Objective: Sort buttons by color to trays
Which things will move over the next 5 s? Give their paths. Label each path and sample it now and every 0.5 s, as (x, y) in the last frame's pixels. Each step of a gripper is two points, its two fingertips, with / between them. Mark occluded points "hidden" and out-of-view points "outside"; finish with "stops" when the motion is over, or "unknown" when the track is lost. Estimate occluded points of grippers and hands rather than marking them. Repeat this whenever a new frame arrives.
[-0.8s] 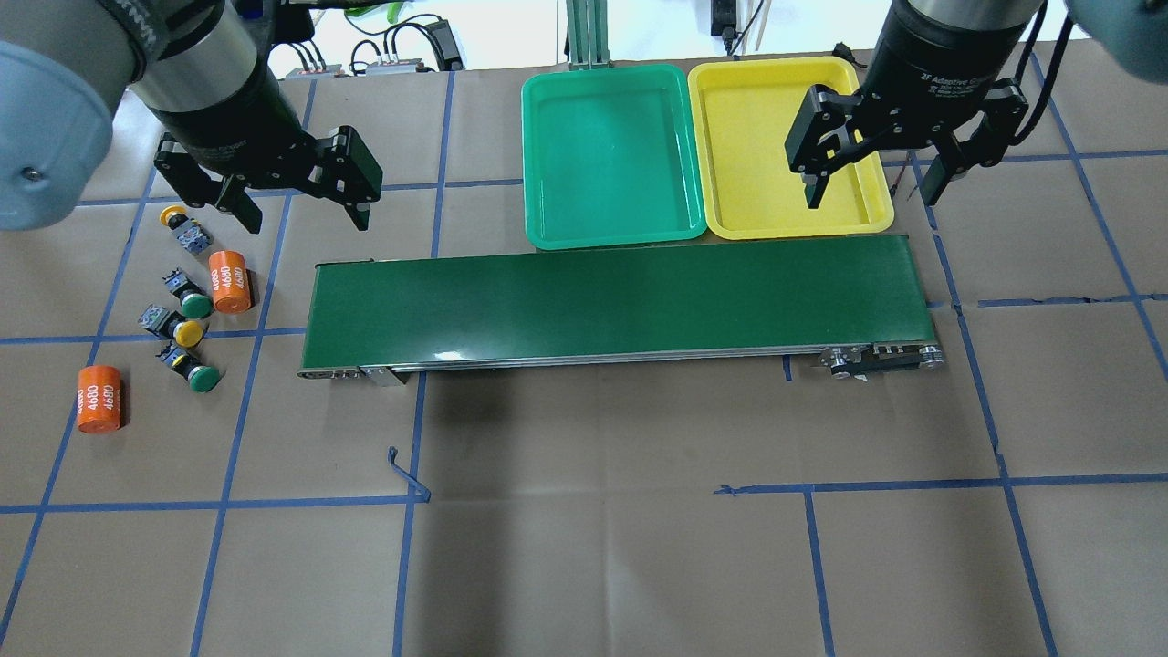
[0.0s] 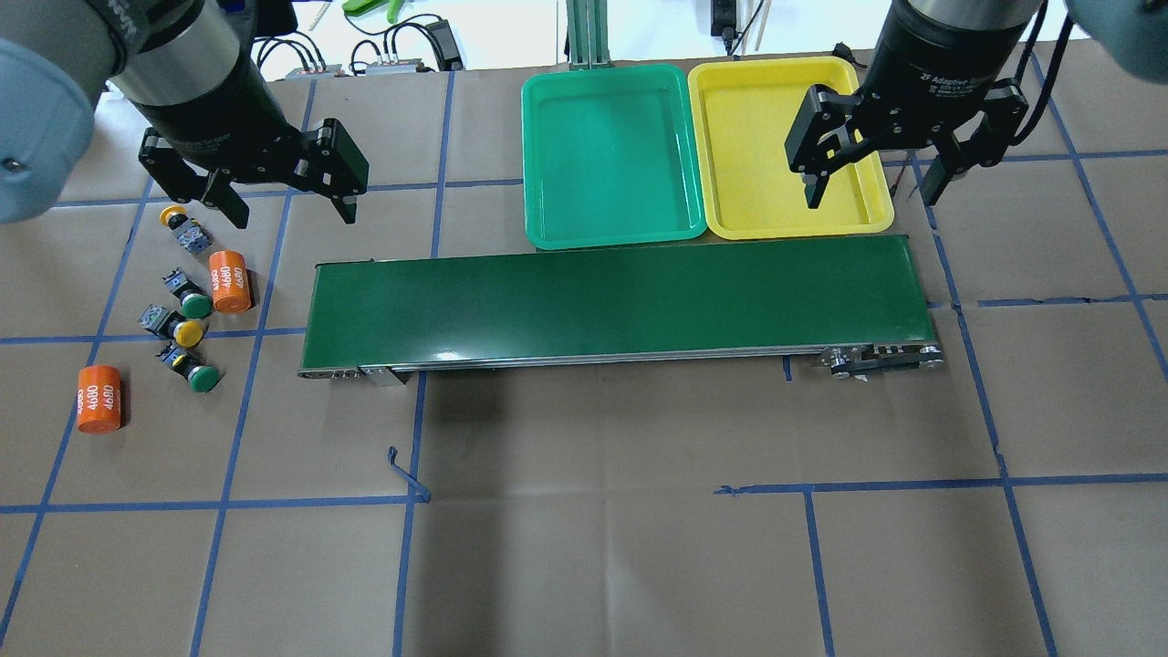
orange cylinder: (100, 398) (100, 398) (100, 398) (100, 398) (100, 398) (100, 398) (100, 398) (93, 394) (101, 371) (162, 315) (253, 299)
robot's left gripper: (249, 220)/(346, 215) (147, 224)/(243, 209) (72, 276)/(159, 258) (40, 314)/(114, 301) (38, 335)/(104, 330) (64, 361)/(127, 361) (72, 387)/(133, 384) (70, 403)/(123, 401) (84, 375)/(117, 377) (162, 300)/(187, 317) (275, 264)/(288, 292)

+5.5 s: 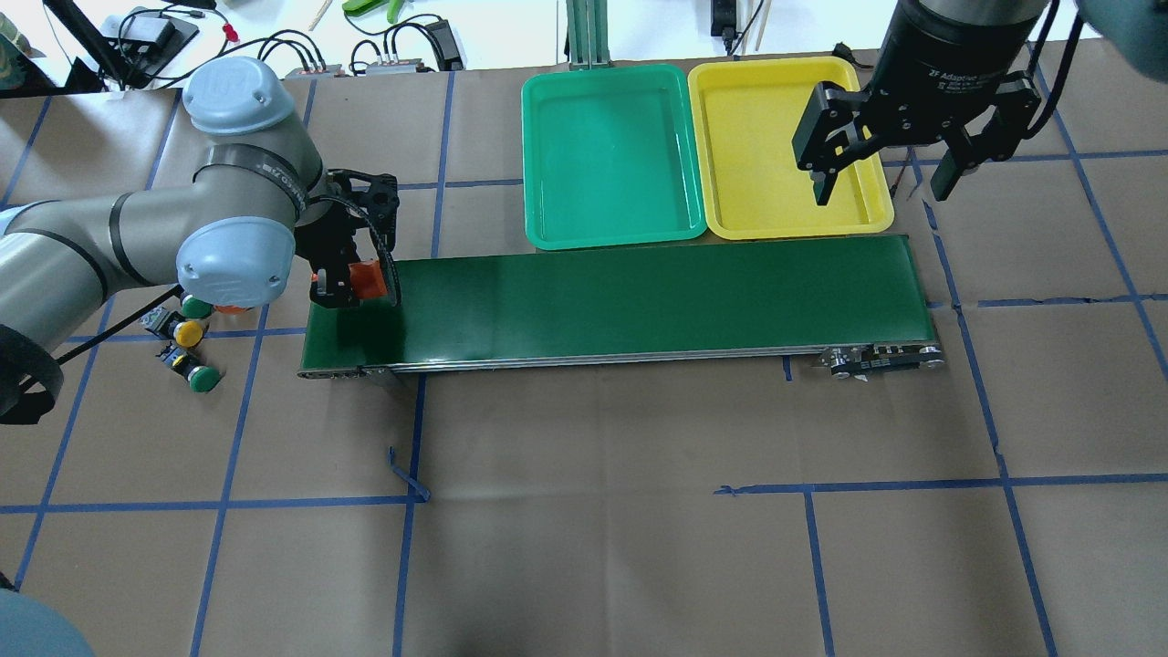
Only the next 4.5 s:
orange cylinder: (352, 281) (386, 287) (419, 293) (456, 294) (495, 293) (533, 290) (573, 288) (614, 287) (653, 285) (692, 283)
orange cylinder: (230, 281) (230, 281) (230, 281) (230, 281) (230, 281) (230, 281) (230, 281) (228, 279) (221, 259) (243, 242)
robot's left gripper: (353, 270)/(351, 302) (377, 280)/(371, 316) (355, 258)/(350, 317) (247, 246)/(264, 301) (199, 239)/(246, 274) (192, 252)/(252, 265) (200, 276)/(255, 281) (215, 282)/(252, 286) (212, 261)/(246, 268) (233, 239)/(259, 261)
robot's right gripper: (823, 198)/(931, 193) (823, 218)/(914, 185) (812, 267)/(865, 205) (789, 297)/(808, 223) (767, 309)/(776, 235) stops

